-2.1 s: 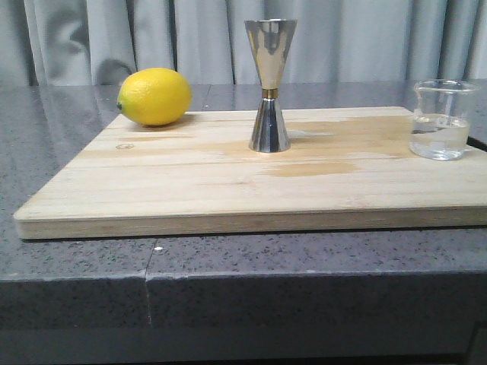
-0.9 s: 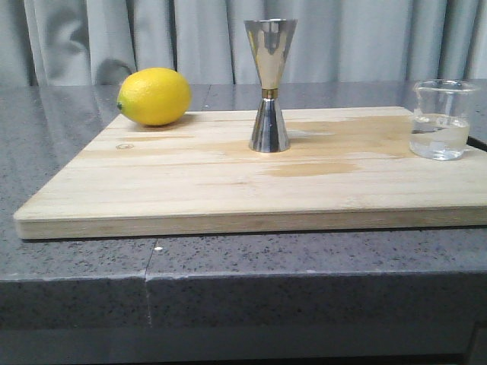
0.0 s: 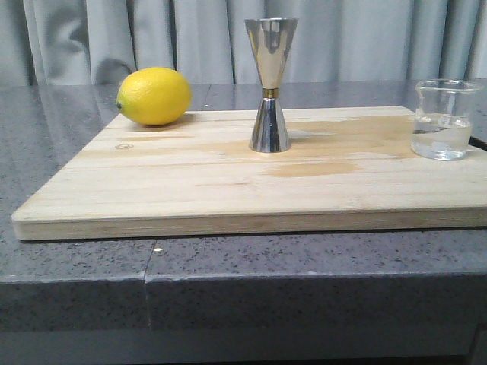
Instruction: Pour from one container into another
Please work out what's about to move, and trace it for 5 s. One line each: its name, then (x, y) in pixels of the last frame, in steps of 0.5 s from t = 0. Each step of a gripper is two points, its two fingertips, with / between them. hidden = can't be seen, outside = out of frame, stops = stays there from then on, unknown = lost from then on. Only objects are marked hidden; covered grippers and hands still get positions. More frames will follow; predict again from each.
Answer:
steel double-cone jigger: (270, 85) (270, 85) (270, 85) (270, 85) (270, 85) (270, 85) (273, 84) (290, 78) (267, 15) hidden hidden
robot's left gripper: outside outside (130, 34)/(177, 40) (210, 75)/(266, 85) (258, 70)/(315, 72) (283, 93)/(339, 95) (295, 102)/(324, 103) (310, 85)/(324, 86) outside outside outside
robot's right gripper: outside outside outside outside outside outside outside outside outside outside (439, 118)/outside

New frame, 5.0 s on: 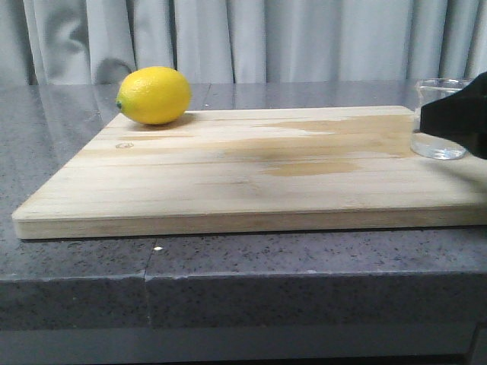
steel double-cone jigger: hidden hidden hidden hidden hidden (244, 6) (251, 20) (268, 32) (296, 43) (304, 43) (304, 40)
small clear glass beaker: (441, 119) (436, 118) (432, 117) (430, 116) (437, 98) (450, 30) hidden hidden hidden hidden hidden
robot's left gripper: outside outside outside outside outside outside (281, 20)/(296, 18) (308, 32)/(323, 31) (327, 45)/(343, 45) (338, 46)/(355, 46) (339, 38)/(356, 38)
robot's right gripper: (439, 118)/outside (414, 123)/(460, 117) (403, 135)/(448, 130) (409, 131)/(446, 126) (416, 118)/(452, 113) (432, 13)/(471, 8) outside outside outside outside outside

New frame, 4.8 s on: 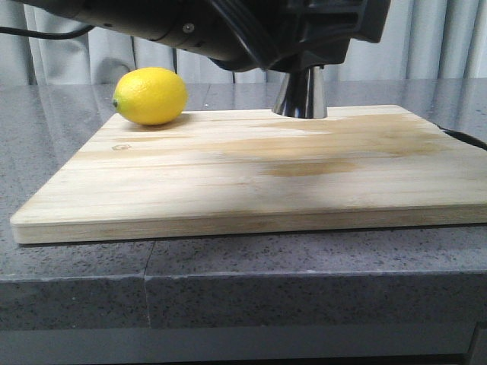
steel double-cone jigger: (304, 40) (304, 39) (304, 39) (304, 39) (304, 39) (297, 39) (287, 40) (282, 40) stops
small clear glass beaker: hidden hidden hidden hidden hidden (388, 1) (373, 31) (356, 64) (346, 85) (342, 95) (342, 96)
robot's left gripper: (339, 40)/(356, 40) (339, 38)/(356, 38) (339, 38)/(356, 38) (339, 38)/(356, 38) (339, 38)/(356, 38) (338, 38)/(355, 38) (315, 43)/(331, 43) stops
robot's right gripper: outside outside outside outside outside outside (376, 36)/(403, 25) (343, 87)/(366, 80) (337, 103)/(360, 96) (334, 103)/(362, 95) (327, 87)/(362, 77)

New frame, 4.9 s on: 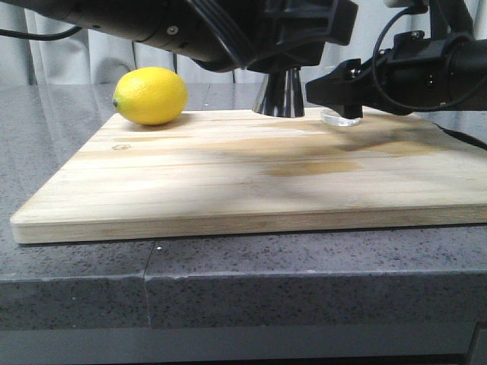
steel double-cone jigger: (282, 40) (282, 40) (240, 47) (191, 57) (142, 67) (134, 83) (135, 97) (135, 97) (134, 97) (116, 94) (126, 96)
robot's left gripper: (313, 44)/(329, 44) (313, 44)/(329, 44) (267, 57)/(280, 58) (201, 60)/(213, 61) (161, 79)/(173, 80) (160, 91)/(172, 92) (160, 105)/(172, 107) (159, 107)/(171, 108) (156, 107)/(168, 108) (137, 107)/(149, 107) (152, 107)/(164, 109)
robot's right gripper: (327, 93)/(362, 84) (333, 35)/(371, 28) outside outside stops

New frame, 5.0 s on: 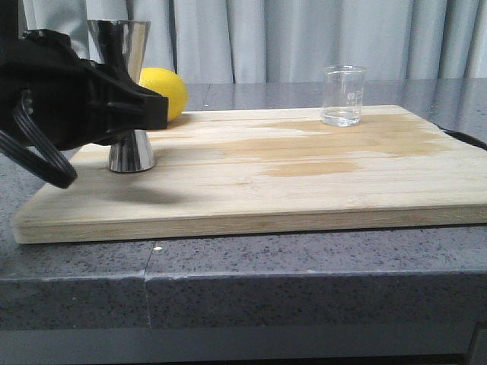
robot's left gripper: (152, 107)/(164, 109) (153, 107)/(165, 109) (152, 108)/(165, 109) (154, 108)/(167, 109) (151, 116)/(173, 119) (143, 115)/(182, 120) (134, 97)/(175, 100) (129, 103)/(169, 105) (113, 99)/(153, 102) outside outside

